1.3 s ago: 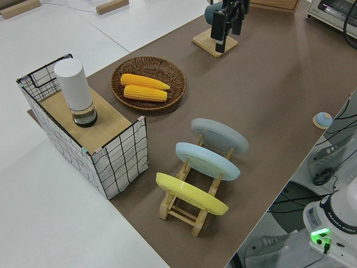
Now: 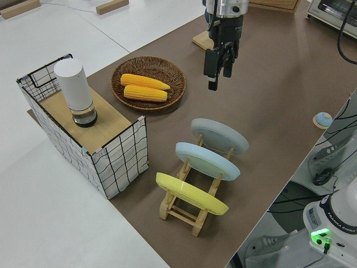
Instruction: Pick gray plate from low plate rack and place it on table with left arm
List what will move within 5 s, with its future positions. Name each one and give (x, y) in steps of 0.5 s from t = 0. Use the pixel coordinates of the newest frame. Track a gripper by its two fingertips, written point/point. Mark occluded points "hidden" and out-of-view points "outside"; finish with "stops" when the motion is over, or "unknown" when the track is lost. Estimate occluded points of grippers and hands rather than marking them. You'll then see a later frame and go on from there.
gray plate: (220, 137) (220, 137) (220, 137) (220, 136) (220, 133) (223, 119) (226, 106) (228, 96) (229, 100) (229, 104) (230, 106)
black robot gripper: (213, 89)/(227, 76) (213, 111)/(228, 99) (213, 133)/(229, 121) (215, 133)/(224, 126) (218, 132)/(220, 129) (221, 119)/(223, 116) (225, 107)/(227, 104) (228, 98)/(229, 95) (229, 103)/(230, 100) (230, 109)/(231, 105) (231, 114)/(232, 110)

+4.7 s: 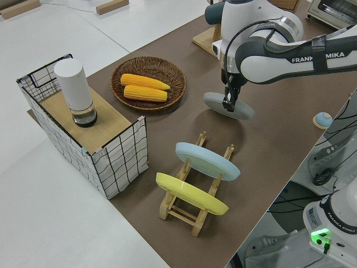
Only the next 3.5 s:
black robot gripper: (230, 111)/(231, 108) (232, 117)/(233, 113) (233, 122)/(234, 118) (232, 123)/(235, 115) (230, 114)/(236, 99) (229, 84)/(239, 68) (229, 62)/(243, 44) (234, 54)/(250, 33)

